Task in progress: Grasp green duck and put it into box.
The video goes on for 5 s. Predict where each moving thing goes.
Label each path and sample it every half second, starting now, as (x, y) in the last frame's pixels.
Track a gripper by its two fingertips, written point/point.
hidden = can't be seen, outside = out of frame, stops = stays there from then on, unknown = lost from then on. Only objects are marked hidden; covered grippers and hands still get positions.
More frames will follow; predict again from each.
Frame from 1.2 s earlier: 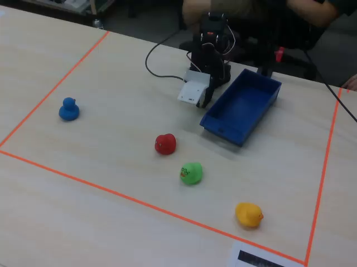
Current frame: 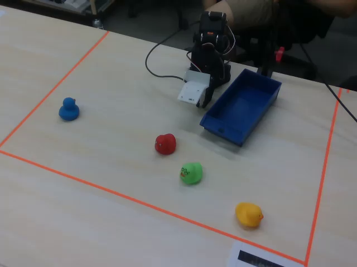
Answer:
green rubber duck: (191, 174) (191, 174) (191, 174) (191, 174) (191, 174) (191, 174) (191, 174) (196, 159) (204, 134) (218, 119) (236, 108)
black robot gripper: (198, 107)/(204, 108) (197, 107)/(203, 108) (196, 107)/(202, 107) (195, 108)/(200, 109) (185, 102)/(193, 106) (178, 117)/(193, 123) (181, 145)/(198, 154) (187, 146)/(202, 155) (195, 128)/(206, 136) (208, 116)/(220, 122) (224, 106)/(240, 112)

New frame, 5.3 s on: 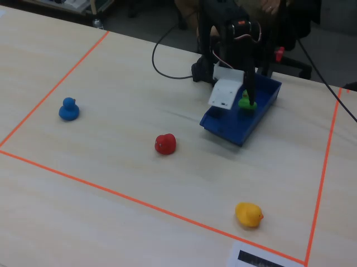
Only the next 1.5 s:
green rubber duck: (247, 102) (248, 112) (243, 111) (240, 110)
black robot gripper: (234, 101)/(252, 106) (185, 96)/(190, 95) (190, 101)/(195, 102) (195, 106)/(199, 107)

